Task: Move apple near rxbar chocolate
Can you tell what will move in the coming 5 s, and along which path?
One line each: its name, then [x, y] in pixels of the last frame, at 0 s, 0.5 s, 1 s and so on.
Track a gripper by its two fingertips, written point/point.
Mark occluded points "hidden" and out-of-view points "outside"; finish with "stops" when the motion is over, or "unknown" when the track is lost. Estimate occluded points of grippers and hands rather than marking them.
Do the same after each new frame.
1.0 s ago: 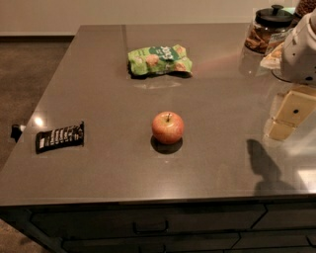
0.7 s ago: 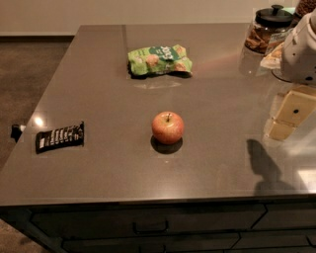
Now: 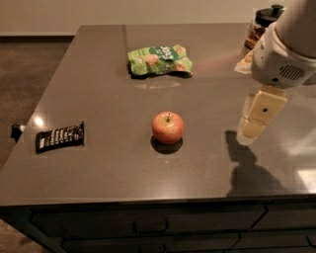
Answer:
red apple: [168, 128] [168, 128] [168, 128] [168, 128] [167, 126] [162, 124] [149, 120] [127, 119] [109, 118] stops
robot gripper: [243, 142]/[236, 70] [217, 143]/[210, 76] [196, 146]/[187, 85] [180, 152]/[170, 92] [171, 148]/[162, 101] [162, 142]/[155, 107] [150, 137]/[141, 104] [128, 135]/[119, 103] [111, 134]/[100, 102] [108, 132]/[97, 101] [109, 133]/[97, 101]

